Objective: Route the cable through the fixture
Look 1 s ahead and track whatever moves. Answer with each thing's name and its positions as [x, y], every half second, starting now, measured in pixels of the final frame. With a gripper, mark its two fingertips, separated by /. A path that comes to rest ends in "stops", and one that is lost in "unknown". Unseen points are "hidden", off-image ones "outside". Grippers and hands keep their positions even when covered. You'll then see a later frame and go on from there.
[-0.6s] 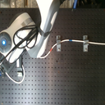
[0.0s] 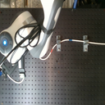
robot's right gripper: [27, 49]/[28, 48] [31, 48]/[32, 47] [31, 45]/[32, 44]

